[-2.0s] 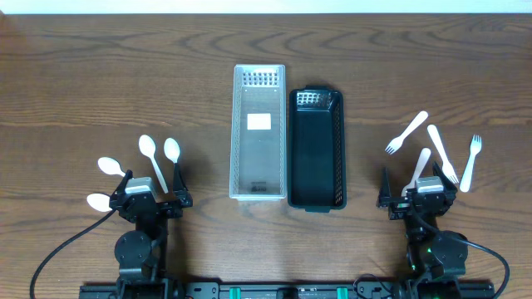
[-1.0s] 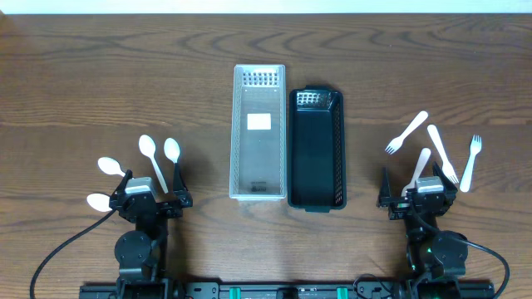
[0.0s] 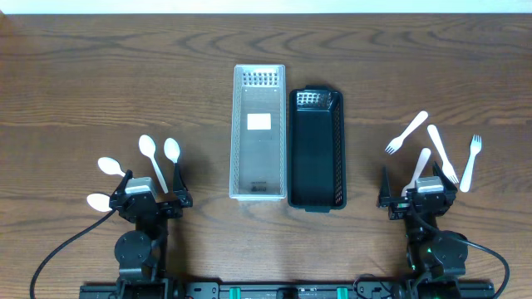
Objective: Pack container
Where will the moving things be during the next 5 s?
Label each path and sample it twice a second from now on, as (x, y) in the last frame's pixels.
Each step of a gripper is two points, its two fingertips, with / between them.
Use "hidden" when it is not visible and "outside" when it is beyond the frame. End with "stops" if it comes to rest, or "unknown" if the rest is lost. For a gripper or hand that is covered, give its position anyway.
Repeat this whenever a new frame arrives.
robot's left gripper: (131, 172)/(175, 166) (131, 172)/(175, 165) (128, 157)/(174, 151) (137, 142)/(183, 135) (152, 149)/(180, 145) (159, 148)/(173, 146) stops
robot's right gripper: (384, 168)/(431, 163) (384, 167)/(430, 164) (381, 163)/(426, 160) (372, 153)/(417, 147) (336, 175)/(336, 175) (322, 206)/(322, 206) (320, 221)/(320, 221) (315, 212)/(315, 212) (316, 213)/(316, 213) (324, 180)/(345, 172) (402, 139)/(450, 154)

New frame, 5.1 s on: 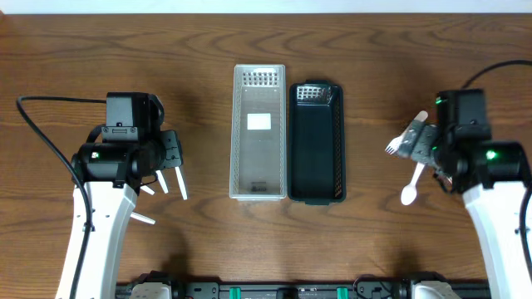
white plastic spoon: (416, 177) (416, 177) (416, 177) (416, 177) (415, 177) (415, 177) (414, 177) (410, 168) (384, 122) (319, 133) (313, 144)
robot's right gripper: (415, 139)/(461, 159) (412, 149)/(451, 172) (395, 173)/(430, 193) (392, 181)/(427, 201) (394, 181)/(421, 197) (400, 185)/(415, 194) (403, 187)/(413, 192) (403, 193)/(413, 199) (362, 136)/(374, 138) (311, 151)/(322, 151) (304, 144)/(327, 143)

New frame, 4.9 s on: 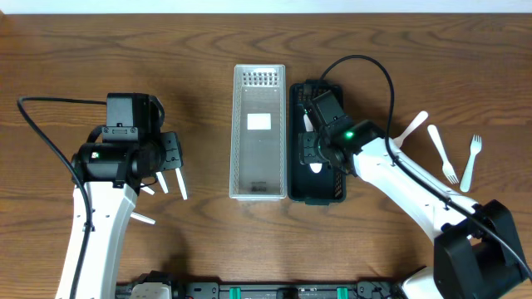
white plastic fork: (407, 133) (407, 133) (407, 133) (407, 133) (407, 133) (407, 133) (406, 132) (398, 127) (330, 115) (317, 146) (312, 149)
robot's right gripper: (302, 148)/(325, 147) (373, 85)/(405, 101) (403, 106)/(431, 131) (391, 121)/(418, 143) (386, 126)/(411, 145) (399, 132)/(410, 141) (405, 136)/(406, 137) (393, 126)/(395, 127) (327, 119)/(329, 119) (313, 146)/(322, 148) (321, 115)/(350, 117)

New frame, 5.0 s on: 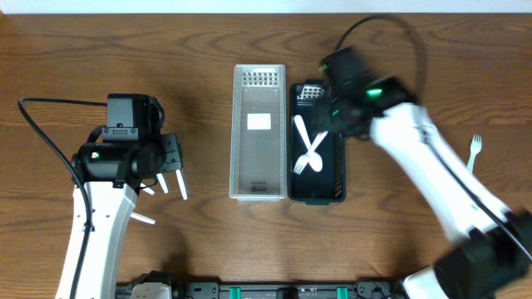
white plastic fork: hidden (442, 154) (442, 154) (442, 154) (442, 154) (442, 154) (442, 154) (442, 154) (442, 154) (420, 115) (342, 96)
robot's right gripper: (321, 115)/(350, 117) (462, 117)/(512, 135) (452, 134)/(497, 140) (437, 151)/(474, 152) (432, 157)/(465, 157) (426, 157)/(459, 157) (427, 158)/(458, 157) (436, 158)/(448, 158) (441, 157)/(444, 157) (415, 114)/(418, 113) (335, 105)/(338, 105)

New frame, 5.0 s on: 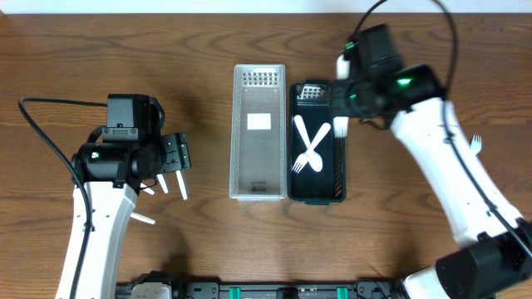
white plastic fork: (342, 96) (315, 148) (308, 144) stops
pale mint plastic fork: (471, 164) (471, 164) hidden (471, 164) (471, 164) (471, 164) (471, 164) (472, 164) (470, 163) (439, 133) (380, 128)
robot's right gripper: (335, 105)/(338, 105) (310, 143)/(325, 144) (337, 92)/(365, 97) (502, 104)/outside (480, 139)/(518, 162) (469, 140)/(505, 160) (463, 141)/(496, 158) (473, 146)/(488, 153) (475, 147)/(483, 151) (446, 116)/(453, 120) (343, 99)/(352, 99)

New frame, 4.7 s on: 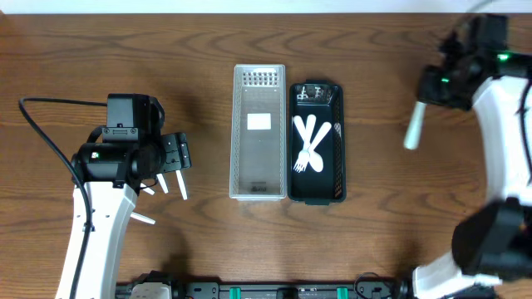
pale mint plastic fork: (419, 113) (354, 138) (316, 156) (319, 163) (322, 170) stops
white plastic spoon: (177, 169) (177, 169) (177, 169) (177, 169) (177, 169) (177, 169) (177, 169) (177, 169) (178, 171) (179, 173) (191, 166)
robot's left gripper: (148, 156)/(184, 150) (148, 156)/(184, 150) (148, 156)/(184, 150) (144, 160)/(188, 153) (154, 157)/(194, 150) (162, 161)/(199, 153) (163, 168)/(198, 160) (172, 168)/(190, 163) (177, 167)/(185, 165) (180, 166)/(181, 166) (183, 169)/(184, 169)
robot's right gripper: (412, 90)/(420, 92) (323, 113)/(331, 113) (300, 132)/(319, 130) (341, 68)/(385, 69) (444, 89)/(490, 108) (413, 125)/(454, 142) stops

